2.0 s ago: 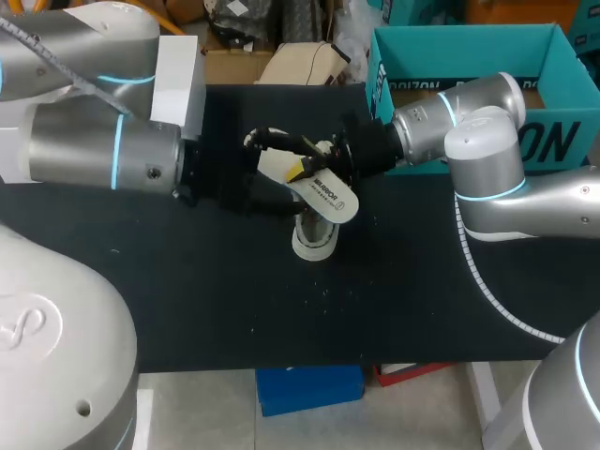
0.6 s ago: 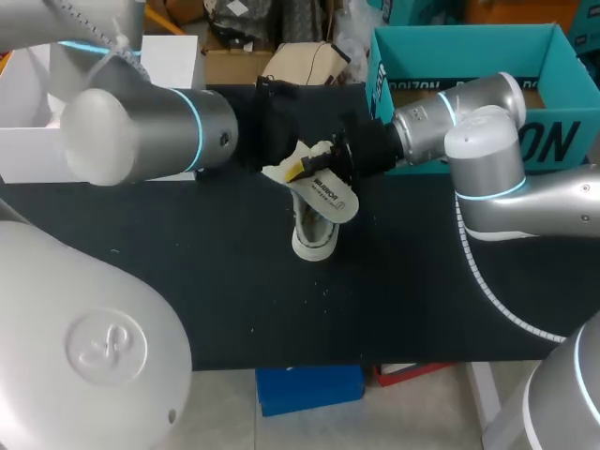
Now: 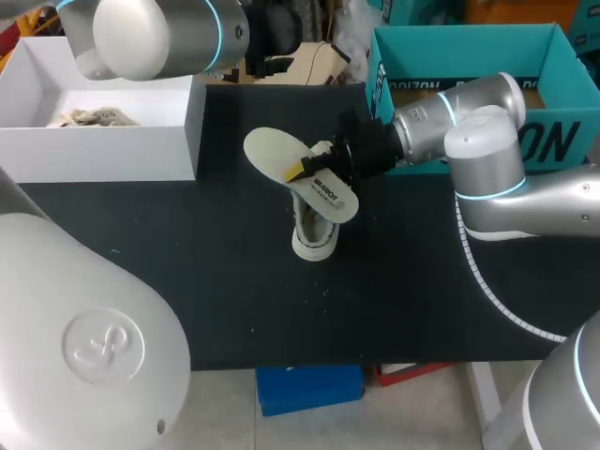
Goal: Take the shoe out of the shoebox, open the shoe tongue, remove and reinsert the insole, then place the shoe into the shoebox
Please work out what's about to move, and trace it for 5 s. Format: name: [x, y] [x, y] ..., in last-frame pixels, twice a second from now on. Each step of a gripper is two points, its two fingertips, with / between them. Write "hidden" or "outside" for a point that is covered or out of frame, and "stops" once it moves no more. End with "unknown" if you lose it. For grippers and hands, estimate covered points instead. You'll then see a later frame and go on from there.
robot's left gripper: outside/[291, 52] outside/[289, 42] [298, 7]/[292, 54] [300, 50]/[265, 81] [303, 59]/[259, 79] [322, 71]/[278, 88] [321, 92]/[279, 113] [331, 117]/[288, 139] [332, 143]/[289, 167] [331, 154]/[288, 179] [342, 149]/[301, 175]

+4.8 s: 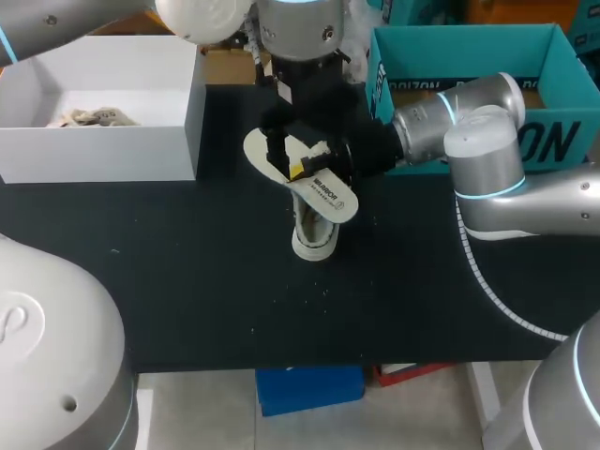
robot's left gripper: [333, 150]/[291, 175] [335, 150]/[294, 175] [310, 139]/[270, 164] [286, 135]/[245, 159] [260, 122]/[219, 145] [246, 110]/[207, 135] [251, 114]/[213, 141] [286, 135]/[246, 162] [324, 154]/[282, 181] [345, 151]/[300, 179] [319, 163]/[274, 194]

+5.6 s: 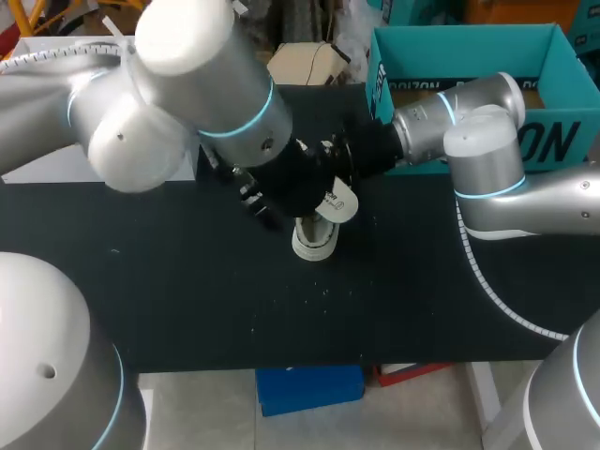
robot's left gripper: [329, 190]/[287, 224] [323, 199]/[286, 236] [302, 219]/[272, 257] [299, 222]/[274, 257] [291, 223]/[265, 259] [293, 228]/[271, 267] [291, 201]/[282, 248] [275, 173]/[279, 221] [285, 128]/[301, 177] [279, 129]/[297, 178] [267, 77]/[303, 120]

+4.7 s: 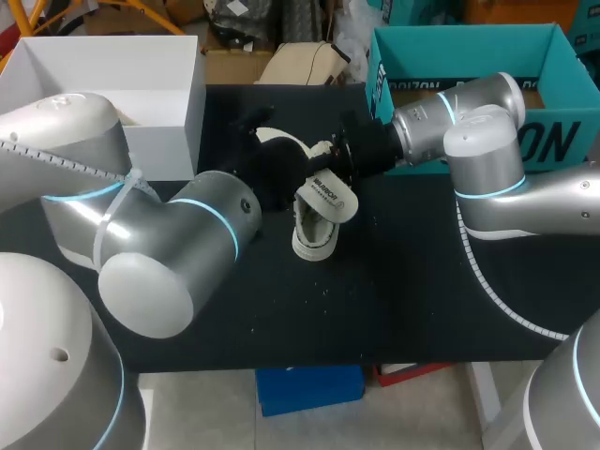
robot's left gripper: [274, 112]/[300, 159] [258, 51]/[298, 88] [254, 41]/[298, 62] [256, 56]/[297, 74] [238, 84]/[279, 97] [231, 109]/[271, 123] [259, 131]/[297, 162] [269, 134]/[302, 174] [287, 145]/[307, 194] [298, 156]/[310, 208] [304, 165]/[302, 214]

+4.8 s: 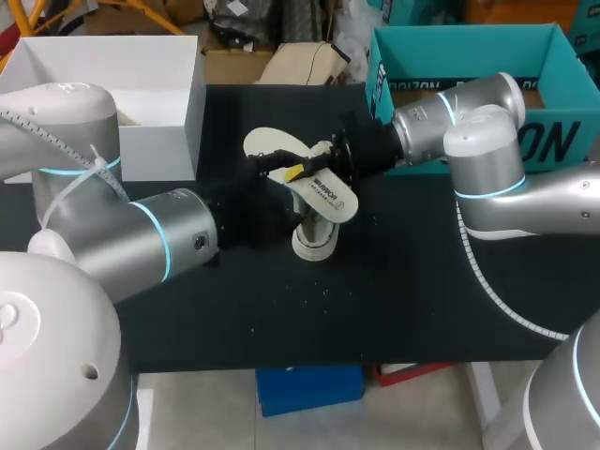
white insole: [299, 173] [299, 173] [299, 173] [299, 173] [305, 175] [310, 176] [316, 177] [318, 180] [312, 192] [306, 204] [306, 205]
robot's left gripper: [304, 162]/[303, 212] [305, 164]/[295, 210] [312, 167]/[300, 211] [315, 167]/[299, 209] [318, 161]/[304, 196] [321, 175]/[317, 184] [331, 178]/[329, 181] [334, 179]/[332, 182] [328, 200]/[327, 203] [322, 214]/[320, 217] [323, 216]/[321, 219]
robot's right gripper: [284, 180]/[284, 181] [284, 180]/[284, 181] [284, 180]/[284, 181] [284, 180]/[284, 181] [284, 180]/[284, 181] [285, 180]/[286, 181] [286, 174]/[291, 183] [309, 159]/[324, 185] [346, 142]/[365, 166] [370, 138]/[391, 161] [369, 138]/[391, 161]

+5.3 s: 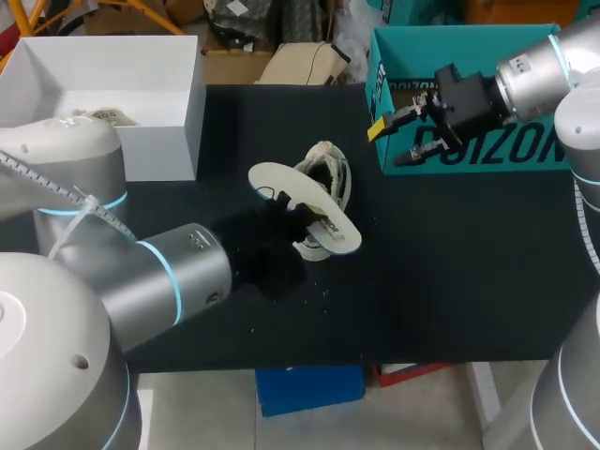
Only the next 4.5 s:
white insole: [306, 205] [306, 205] [306, 205] [306, 205] [306, 205] [306, 205] [308, 211] [315, 224] [318, 238] [319, 245]
robot's left gripper: [323, 214]/[321, 217] [323, 214]/[321, 217] [323, 214]/[321, 217] [323, 214]/[321, 217] [323, 214]/[322, 217] [323, 214]/[321, 217] [323, 225]/[322, 228] [333, 243]/[332, 246] [331, 252]/[330, 254] [331, 256]/[329, 259]
robot's right gripper: [369, 138]/[390, 161] [383, 142]/[408, 162] [426, 146]/[449, 157] [436, 159]/[458, 162] [439, 182]/[462, 159] [457, 204]/[486, 174] [475, 226]/[507, 195] stops

